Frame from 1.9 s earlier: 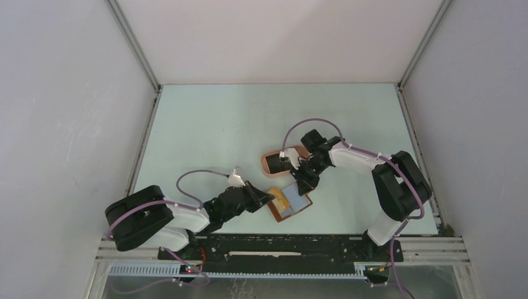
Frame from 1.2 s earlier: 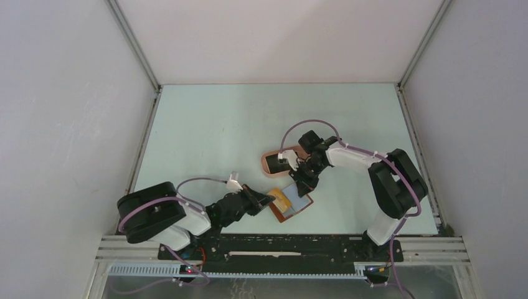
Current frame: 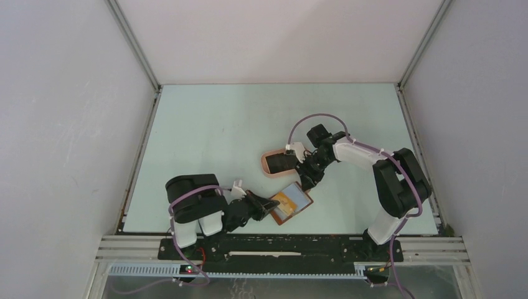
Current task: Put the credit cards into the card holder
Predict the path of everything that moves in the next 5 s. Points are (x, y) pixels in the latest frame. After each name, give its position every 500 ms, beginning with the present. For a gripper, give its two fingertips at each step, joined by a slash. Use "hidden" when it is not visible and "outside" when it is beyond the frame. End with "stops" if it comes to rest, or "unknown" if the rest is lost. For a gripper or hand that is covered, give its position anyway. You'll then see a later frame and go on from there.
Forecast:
robot's right gripper: (303, 190)/(305, 187) (303, 192)/(305, 189) (302, 194)/(304, 192) (302, 195)/(303, 192) (301, 195)/(304, 191) (299, 187)/(300, 183) (303, 208)/(303, 208) (295, 212)/(295, 212) (288, 214)/(288, 214) (285, 214)/(285, 214) (287, 210)/(287, 210)

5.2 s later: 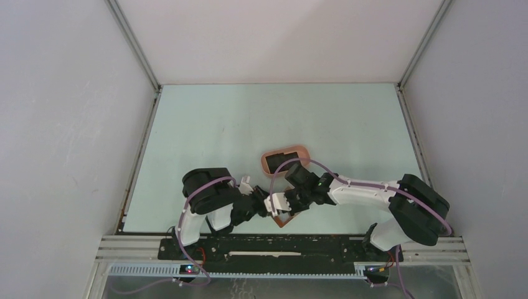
robot's left gripper: (285, 201)/(286, 199) (286, 200)/(287, 198) (283, 200)/(284, 198) (277, 197)/(279, 196) (274, 190)/(279, 191) (266, 187)/(272, 188) (282, 200)/(284, 200) (286, 204)/(288, 204) (286, 206)/(287, 206) (288, 205)/(289, 205) (287, 202)/(290, 202)
robot's right gripper: (289, 207)/(289, 207) (293, 202)/(293, 202) (298, 193)/(298, 190) (302, 193)/(302, 184) (302, 193)/(303, 184) (300, 190)/(302, 184) (300, 193)/(303, 189) (300, 196)/(303, 193) (300, 197)/(302, 194) stops

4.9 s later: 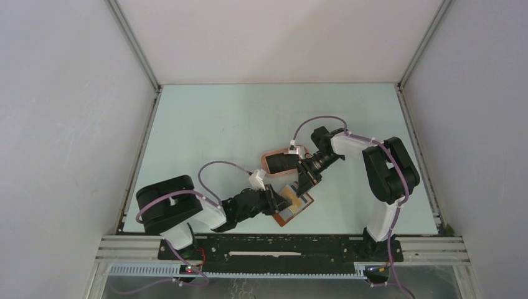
robot's left gripper: (289, 202)/(291, 202) (287, 200)/(291, 198) (285, 200)/(291, 197) (282, 200)/(288, 196) (282, 199)/(288, 195) stops
robot's right gripper: (297, 195)/(299, 195) (296, 194)/(297, 194) (294, 194)/(294, 194) (294, 196)/(294, 196) (292, 198)/(292, 198) (290, 201)/(290, 201) (291, 200)/(291, 200) (293, 198)/(294, 198) (291, 201)/(291, 197) (285, 209)/(285, 209) (292, 199)/(292, 199)

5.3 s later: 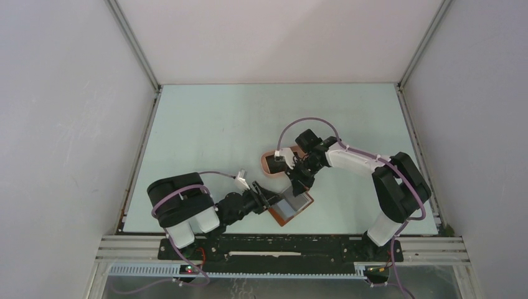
robot's right gripper: (294, 195)/(294, 195) (288, 203)/(290, 197) (286, 207)/(289, 201) (287, 209)/(290, 202) (288, 207)/(291, 201) (292, 200)/(292, 199) (294, 197)/(294, 197) (298, 191)/(301, 187) (288, 198)/(291, 189) (286, 210)/(289, 200) (286, 211)/(290, 201)

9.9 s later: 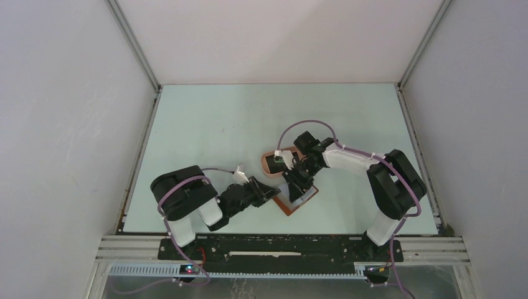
robot's left gripper: (278, 190)/(279, 189) (280, 190)/(281, 189) (283, 188)/(286, 186) (285, 187)/(290, 185) (284, 188)/(288, 186) (287, 181)/(290, 180) (296, 189)/(298, 189) (296, 189)/(299, 189) (299, 185)/(301, 185) (304, 184)/(307, 184) (305, 184)/(307, 184)
robot's right gripper: (291, 200)/(293, 197) (291, 201)/(295, 195) (292, 194)/(297, 186) (291, 191)/(296, 183) (300, 180)/(300, 180) (304, 178)/(304, 178) (306, 180)/(308, 178) (310, 182)/(314, 179) (310, 182)/(314, 178) (312, 180)/(316, 176) (312, 184)/(316, 182)

